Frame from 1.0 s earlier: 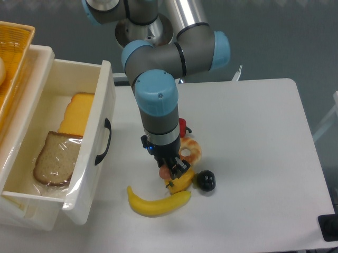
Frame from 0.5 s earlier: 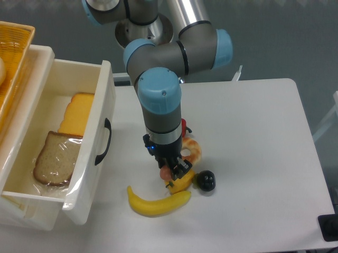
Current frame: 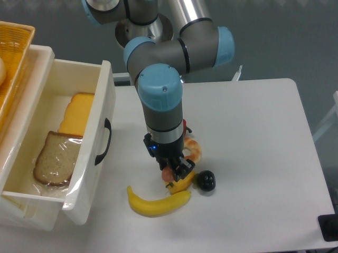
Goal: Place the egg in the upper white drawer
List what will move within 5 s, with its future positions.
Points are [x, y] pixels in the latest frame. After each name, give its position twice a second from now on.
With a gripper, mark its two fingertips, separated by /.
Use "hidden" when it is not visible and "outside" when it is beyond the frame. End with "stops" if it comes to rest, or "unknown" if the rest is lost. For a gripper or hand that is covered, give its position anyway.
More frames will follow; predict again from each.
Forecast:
brown egg: [168, 173] [167, 172] [152, 162] [110, 152] [79, 143] [65, 135] [58, 131] [58, 129] [59, 129] [57, 130] [55, 131]
gripper: [172, 174]/[170, 173] [174, 176]/[172, 175] [158, 165]/[155, 164] [114, 154]/[110, 153] [80, 145]/[78, 143] [67, 138]/[65, 136] [60, 133]/[58, 131] [62, 132]/[60, 129] [61, 131]/[59, 129] [60, 132]/[58, 129] [58, 133]/[56, 130]

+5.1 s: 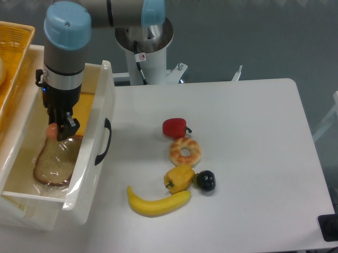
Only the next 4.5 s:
brown egg: [55, 131] [58, 132] [59, 133] [57, 133] [57, 134] [57, 136] [69, 148] [68, 150] [61, 142] [62, 141]
gripper: [58, 134]/[56, 130] [61, 135]/[60, 132] [62, 136]/[61, 133] [61, 136]/[59, 132] [62, 140]/[57, 130] [61, 142]/[55, 127] [63, 143]/[56, 125] [63, 141]/[54, 120] [75, 135]/[62, 112] [97, 129]/[72, 108]

